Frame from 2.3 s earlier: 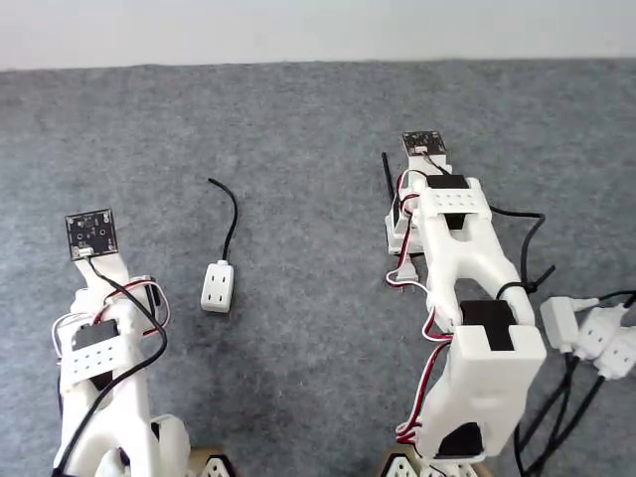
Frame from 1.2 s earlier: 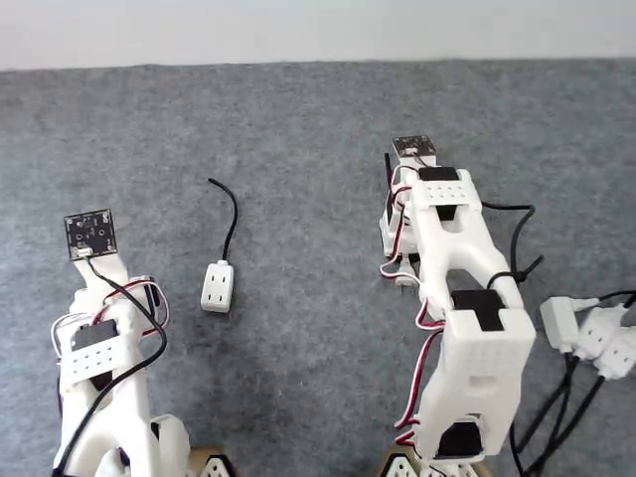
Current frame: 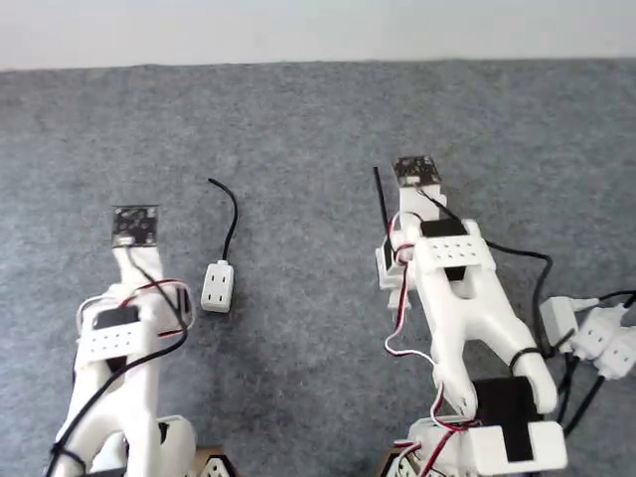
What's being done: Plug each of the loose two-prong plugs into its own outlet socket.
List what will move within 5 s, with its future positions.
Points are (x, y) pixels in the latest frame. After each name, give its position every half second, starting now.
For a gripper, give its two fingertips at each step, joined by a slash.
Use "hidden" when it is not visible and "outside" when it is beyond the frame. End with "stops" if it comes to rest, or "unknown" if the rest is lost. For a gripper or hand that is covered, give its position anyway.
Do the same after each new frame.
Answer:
white outlet socket with black cord: (219, 276) (219, 276) (220, 277) (224, 278) (228, 279) (264, 287) (289, 291) (287, 285) (284, 280) stops
white two-prong plug with black cord: (394, 270) (395, 277) (396, 280) (396, 280) (396, 280) (399, 279) (402, 278) (402, 278) (402, 277) (394, 270) (379, 259)
left gripper: (161, 307)/(180, 306) (185, 296)/(215, 297) (201, 290)/(236, 292) (206, 291)/(239, 294) (210, 292)/(241, 296) (246, 300)/(277, 306) (272, 304)/(303, 310) (270, 298)/(301, 302) (267, 292)/(300, 294) (253, 292)/(284, 294) (231, 296)/(260, 298)
right gripper: (403, 282)/(389, 285) (405, 288)/(390, 291) (405, 292)/(391, 295) (405, 292)/(391, 295) (405, 292)/(391, 295) (409, 291)/(395, 294) (412, 290)/(397, 293) (412, 290)/(397, 293) (412, 289)/(397, 292) (405, 282)/(390, 286) (392, 270)/(378, 276)

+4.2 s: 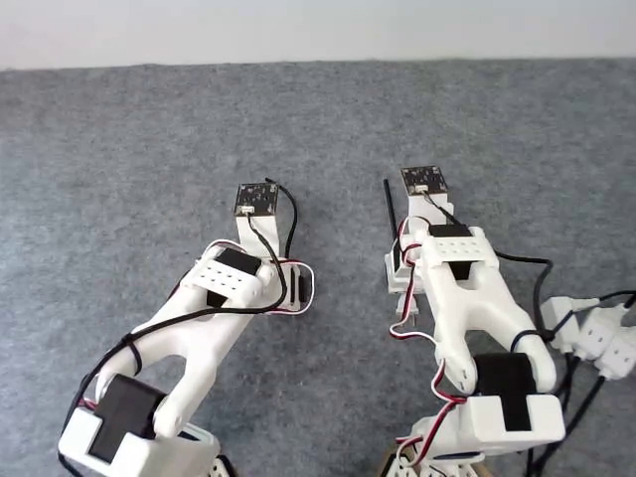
white two-prong plug with black cord: (402, 277) (388, 266) (373, 254) (354, 249) (327, 254) (300, 259) (296, 263) (297, 265) (294, 259) (286, 252) (280, 244)
left gripper: (266, 289)/(299, 291) (244, 293)/(275, 296) (222, 298)/(250, 300) (213, 300)/(238, 304) (224, 300)/(245, 307) (235, 299)/(251, 310) (237, 301)/(252, 311) (236, 303)/(251, 313) (197, 285)/(213, 288) (157, 255)/(169, 248) (156, 251)/(168, 245)
right gripper: (412, 289)/(397, 292) (400, 277)/(385, 282) (387, 265)/(373, 272) (370, 261)/(357, 269) (346, 267)/(334, 277) (323, 274)/(311, 285) (315, 275)/(302, 285) (311, 275)/(298, 283) (303, 271)/(289, 277) (297, 267)/(283, 273) (291, 263)/(278, 269)

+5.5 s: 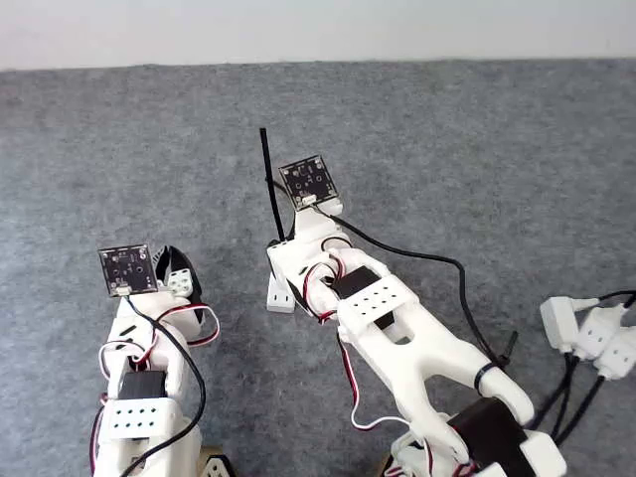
white two-prong plug with black cord: (282, 241) (281, 240) (284, 249) (290, 246) (317, 252) (390, 257) (399, 258) (399, 261) (398, 263) (397, 266) (380, 261)
left gripper: (157, 251)/(169, 246) (164, 259)/(176, 255) (170, 266)/(181, 263) (176, 279)/(188, 277) (187, 294)/(200, 295) stops
right gripper: (293, 261)/(279, 267) (292, 261)/(279, 267) (297, 267)/(283, 273) (304, 264)/(290, 270) (332, 268)/(318, 274) (399, 272)/(384, 275) (407, 271)/(393, 273) (406, 274)/(392, 276) (406, 276)/(392, 278) (406, 278)/(392, 281) (392, 273)/(378, 278)

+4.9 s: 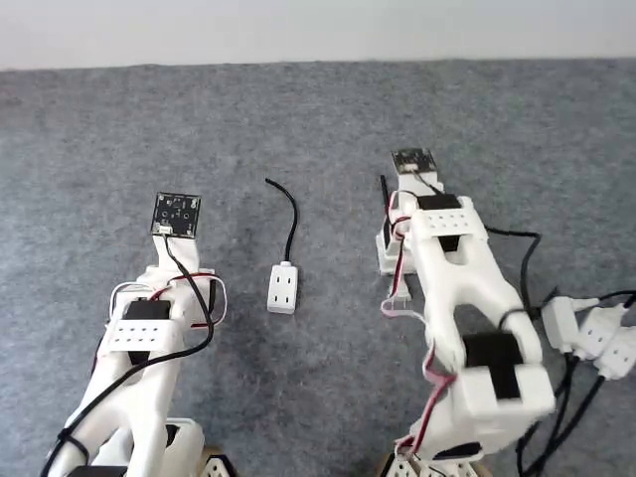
white two-prong plug with black cord: (396, 267) (316, 237) (259, 253) (259, 253) (270, 248) (283, 242) (287, 245) (290, 249) (292, 255) (294, 265) (289, 266)
left gripper: (187, 295)/(201, 296) (193, 297)/(207, 299) (208, 308)/(222, 312) (208, 309)/(222, 314) (191, 293)/(204, 296) (170, 274)/(183, 272) (167, 271)/(180, 269) stops
right gripper: (406, 279)/(392, 282) (336, 249)/(322, 259) (284, 266)/(273, 277) (282, 266)/(271, 277) (286, 263)/(274, 272) (292, 260)/(279, 265) (296, 263)/(282, 268) (297, 267)/(283, 273) (298, 272)/(284, 278) (299, 279)/(286, 285) (296, 279)/(283, 286)

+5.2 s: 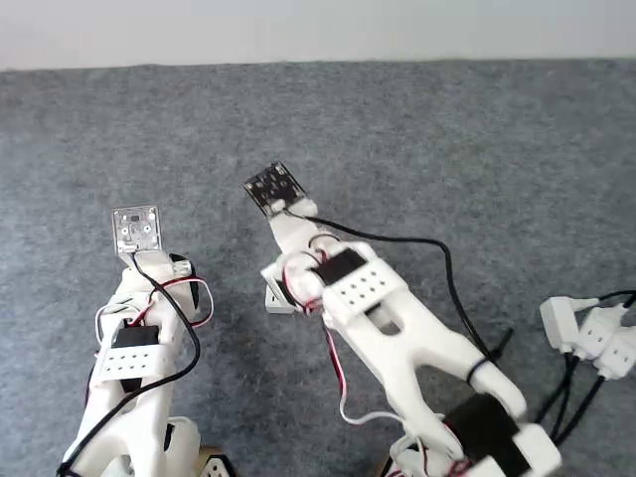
white outlet socket with black cord: (281, 277) (281, 277) (282, 278) (285, 283) (288, 287) (289, 290) (286, 290) hidden hidden hidden hidden
white two-prong plug with black cord: (284, 264) (278, 262) (277, 262) (275, 265) (274, 268) (275, 271) (272, 273) (297, 265) (341, 249) (386, 234) (475, 249)
left gripper: (165, 271)/(178, 269) (165, 271)/(178, 269) (163, 269)/(176, 267) (163, 269)/(175, 267) (162, 269)/(175, 267) (162, 269)/(175, 267) (162, 269)/(175, 267) (162, 268)/(174, 266) (161, 265)/(174, 263) (160, 262)/(173, 260) (159, 259)/(172, 256)
right gripper: (293, 277)/(280, 285) (290, 275)/(278, 284) (289, 275)/(277, 285) (287, 279)/(275, 289) (285, 283)/(273, 293) (284, 287)/(272, 297) (281, 290)/(269, 300) (304, 285)/(292, 294) (347, 272)/(334, 279) (390, 259)/(376, 265) (474, 274)/(460, 277)

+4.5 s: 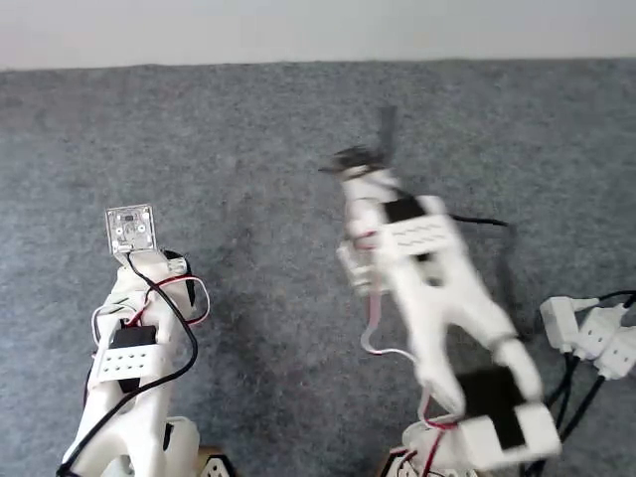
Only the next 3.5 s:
white outlet socket with black cord: hidden hidden (564, 300) (533, 290) (516, 282) stops
white two-prong plug with black cord: (386, 234) (475, 249) (564, 265) (513, 262) (470, 265) stops
left gripper: (160, 262)/(173, 260) (159, 259)/(172, 256) (158, 255)/(171, 252) (158, 254)/(171, 251) (148, 257)/(160, 254) (150, 280)/(160, 277) (162, 312)/(172, 311) (166, 328)/(177, 328)
right gripper: (390, 259)/(376, 265) (474, 274)/(460, 277) (559, 289)/(545, 288) (548, 300)/(525, 299) (508, 327)/(483, 327) (485, 347)/(464, 349) (475, 363)/(456, 366) (484, 368)/(470, 368)

